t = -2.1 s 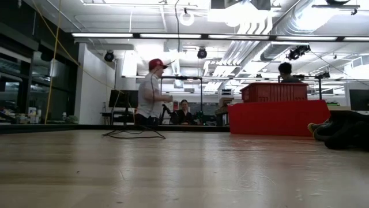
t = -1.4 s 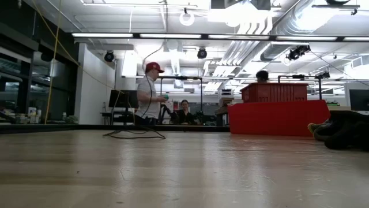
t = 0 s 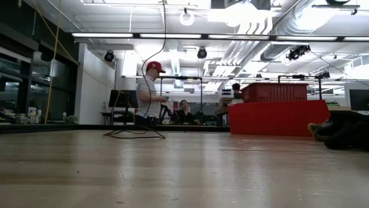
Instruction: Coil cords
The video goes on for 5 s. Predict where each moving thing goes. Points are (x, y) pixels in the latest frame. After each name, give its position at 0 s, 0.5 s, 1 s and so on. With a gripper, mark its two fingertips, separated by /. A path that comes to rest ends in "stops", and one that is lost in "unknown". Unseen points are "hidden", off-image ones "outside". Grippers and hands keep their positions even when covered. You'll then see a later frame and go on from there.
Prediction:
black cord: (148, 95) (147, 92) (148, 90) (153, 87) (147, 86) (133, 84) (133, 83) (148, 86) (148, 88) (151, 88) (155, 88)

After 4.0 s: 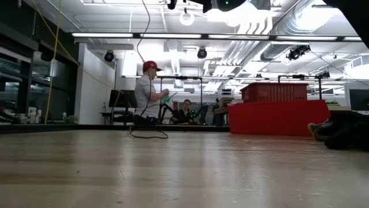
black cord: (148, 88) (151, 88) (155, 88) (161, 88) (172, 90) (177, 92) (180, 94) (180, 95) (180, 95) (183, 95) (181, 93)
robot's right gripper: outside outside outside outside outside/(170, 2) (170, 4)/(172, 11) (177, 19)/(181, 26) (192, 39)/(197, 45) (211, 25)/(216, 34) (198, 7)/(201, 17) (192, 11)/(195, 20)

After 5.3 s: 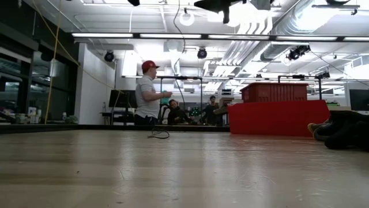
black cord: (178, 91) (186, 88) (185, 87) (184, 86) (184, 86) (185, 86) (186, 86) (176, 81) (164, 74) (153, 62) (168, 56)
robot's right gripper: outside/(193, 5) outside/(180, 0) outside outside outside outside outside outside outside outside outside

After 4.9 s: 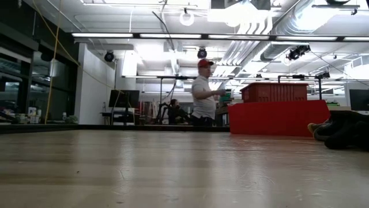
black cord: (168, 58) (165, 51) (161, 44) (156, 58) (172, 62) (166, 58) (177, 62) (174, 61) (170, 57) (174, 57) (165, 62)

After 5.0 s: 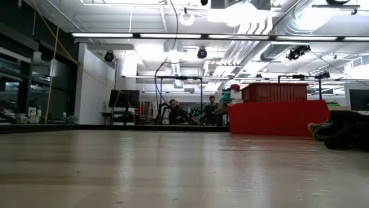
black cord: (165, 62) (178, 64) (157, 66) (160, 68) (161, 68) (159, 69) (158, 70) (160, 71) (171, 67) (188, 59) (195, 51)

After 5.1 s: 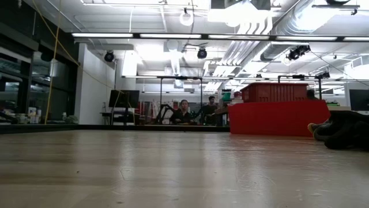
black cord: (190, 49) (188, 49) (190, 57) (170, 58) (179, 53) (178, 53) (173, 55) stops

